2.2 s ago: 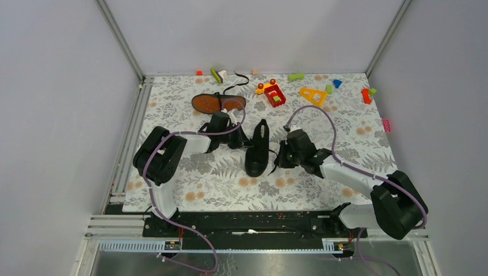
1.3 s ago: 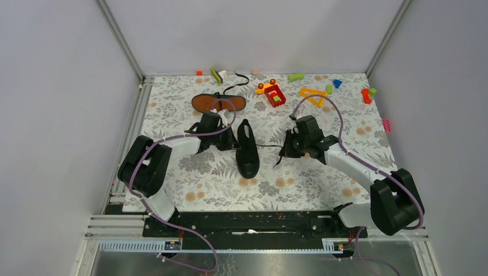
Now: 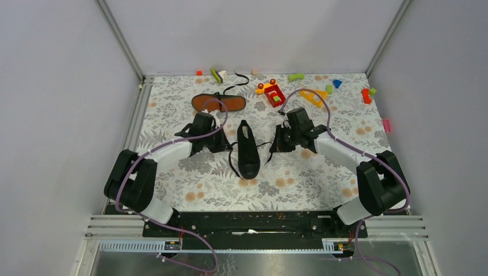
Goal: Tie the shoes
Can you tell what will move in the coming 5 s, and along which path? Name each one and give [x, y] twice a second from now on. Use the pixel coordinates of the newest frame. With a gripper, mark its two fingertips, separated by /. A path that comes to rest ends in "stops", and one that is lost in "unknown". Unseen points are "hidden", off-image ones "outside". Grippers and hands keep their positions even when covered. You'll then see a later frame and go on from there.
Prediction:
robot's left gripper: [232, 148]/[232, 148] [214, 151]/[214, 151] [215, 146]/[215, 146] [228, 145]/[228, 145] [243, 143]/[243, 143] [238, 151]/[238, 151] [229, 148]/[229, 148] [222, 152]/[222, 152] [223, 145]/[223, 145] [226, 134]/[226, 134] [228, 132]/[228, 132]
robot's right gripper: [270, 151]/[270, 151] [293, 141]/[293, 141] [300, 139]/[300, 139] [284, 144]/[294, 145] [271, 153]/[281, 152] [267, 153]/[281, 147] [268, 150]/[272, 147] [280, 147]/[280, 147] [273, 147]/[284, 146] [247, 134]/[255, 129] [235, 134]/[240, 130]

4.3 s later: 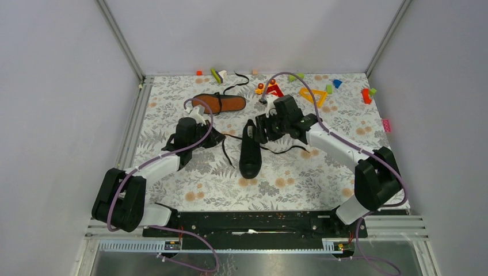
robot's left gripper: [224, 136]/[225, 136] [228, 132]/[228, 132] [229, 132]/[229, 132] [233, 137]/[233, 137] [232, 141]/[240, 139] [227, 132]/[244, 137] [236, 127]/[251, 137] [245, 133]/[248, 134] [248, 134]/[248, 135] [245, 136]/[246, 137] [243, 134]/[248, 137]
robot's right gripper: [256, 139]/[265, 135] [236, 133]/[242, 129] [232, 136]/[234, 134] [237, 134]/[237, 134] [246, 132]/[246, 132] stops

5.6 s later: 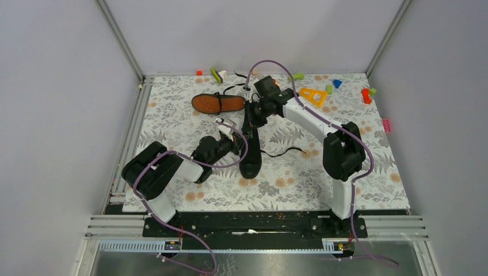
robot's right gripper: [243, 130]/[243, 130] [251, 129]/[254, 129] [258, 135]/[269, 137] [265, 150]/[272, 160] [264, 147]/[265, 154] [270, 146]/[270, 146] [267, 141]/[268, 144] [261, 138]/[265, 146] [262, 133]/[270, 136] [248, 128]/[255, 126] [244, 128]/[248, 125]

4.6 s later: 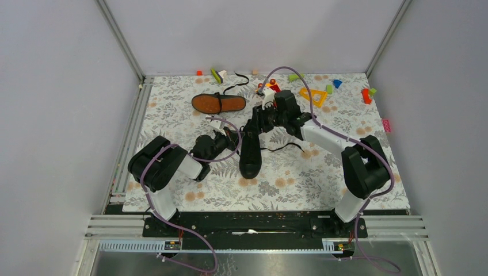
robot's right gripper: [247, 129]/[253, 126] [242, 130]/[247, 126] [243, 129]/[243, 129] [242, 129]/[242, 129] [242, 130]/[242, 130] [243, 129]/[247, 129] [261, 133]/[274, 142] [264, 143]/[267, 154] [267, 143]/[267, 143] [272, 139]/[272, 139] [266, 131]/[266, 132]

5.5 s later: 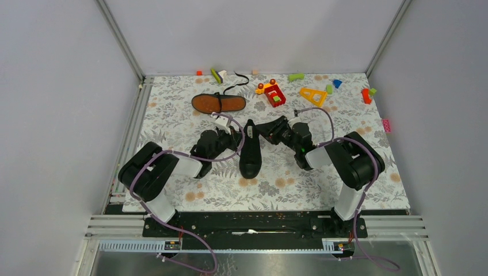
robot's left gripper: [244, 133]/[244, 133] [246, 138]/[246, 138] [250, 135]/[250, 135] [249, 136]/[249, 136] [251, 134]/[251, 134] [253, 133]/[253, 133] [253, 133]/[253, 133] [247, 130]/[251, 134] [224, 123]/[243, 132] [220, 124]/[235, 127] [227, 129]/[239, 134]

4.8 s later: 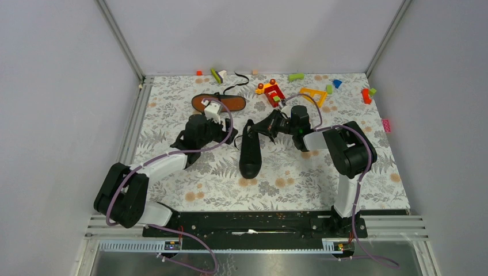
robot's left gripper: [224, 126]/[237, 131] [232, 127]/[242, 133] [239, 131]/[246, 136] [241, 130]/[246, 134] [246, 130]/[246, 130] [247, 131]/[247, 131] [247, 132]/[247, 132] [248, 132]/[248, 132] [240, 123]/[245, 127] [233, 113]/[245, 111] [243, 128]/[250, 124]

